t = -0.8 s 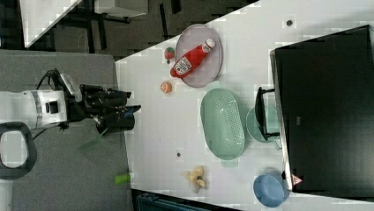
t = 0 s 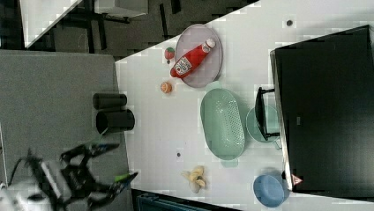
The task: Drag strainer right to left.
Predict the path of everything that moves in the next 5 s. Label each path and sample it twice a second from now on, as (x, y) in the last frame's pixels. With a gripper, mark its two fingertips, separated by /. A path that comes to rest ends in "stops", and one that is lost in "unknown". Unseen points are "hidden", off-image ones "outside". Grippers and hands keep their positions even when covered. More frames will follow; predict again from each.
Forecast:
green oval strainer: (223, 124) (223, 124) (223, 124) (223, 124) (221, 124) (210, 126) (200, 128) (190, 130) (180, 131) (171, 132) (163, 133)
black robot gripper: (119, 146)/(137, 174) (154, 133)/(168, 159) (189, 120)/(199, 145) (221, 109)/(226, 132) (221, 115)/(225, 138) (208, 116)/(211, 138) (196, 117)/(198, 138) (185, 117)/(188, 138) (176, 117)/(180, 137) (168, 117)/(172, 137) (162, 119)/(165, 139)

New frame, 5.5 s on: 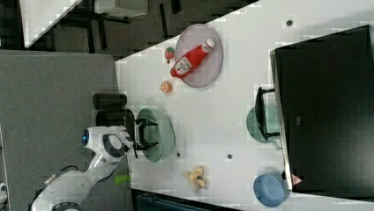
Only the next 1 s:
black robot gripper: (158, 124)/(159, 143) (129, 121)/(136, 141) (112, 118)/(122, 140)

